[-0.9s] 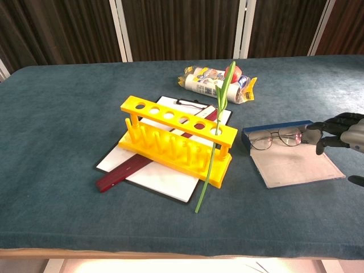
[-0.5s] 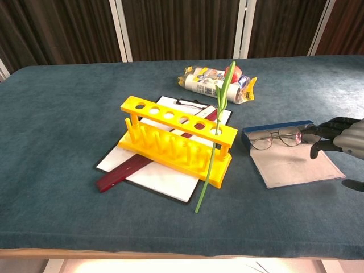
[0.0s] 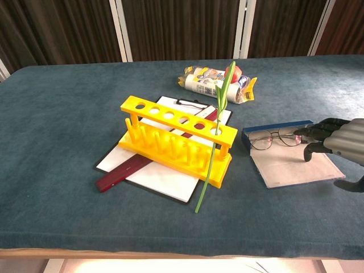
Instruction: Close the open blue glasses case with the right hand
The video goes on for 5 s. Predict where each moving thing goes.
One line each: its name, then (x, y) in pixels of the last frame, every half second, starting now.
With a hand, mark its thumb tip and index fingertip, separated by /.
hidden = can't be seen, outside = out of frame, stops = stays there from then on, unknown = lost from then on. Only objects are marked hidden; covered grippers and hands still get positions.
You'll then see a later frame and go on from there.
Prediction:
blue glasses case: (291, 154) (291, 153) (293, 151) (294, 148) (296, 148) (296, 142) (291, 139) (285, 130) stops
right robot hand: (335, 183)/(307, 160) (331, 184)/(305, 162) (328, 175)/(311, 162) (325, 167)/(316, 159) (317, 161)/(316, 155) (318, 139)/(317, 131) (308, 129)/(304, 119) (296, 118)/(293, 112) (310, 124)/(287, 87) (314, 140)/(281, 96) (301, 141)/(281, 115)

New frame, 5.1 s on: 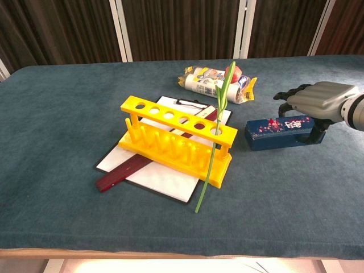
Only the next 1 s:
right robot hand: (297, 139)/(282, 117) (308, 150)/(272, 104) outside

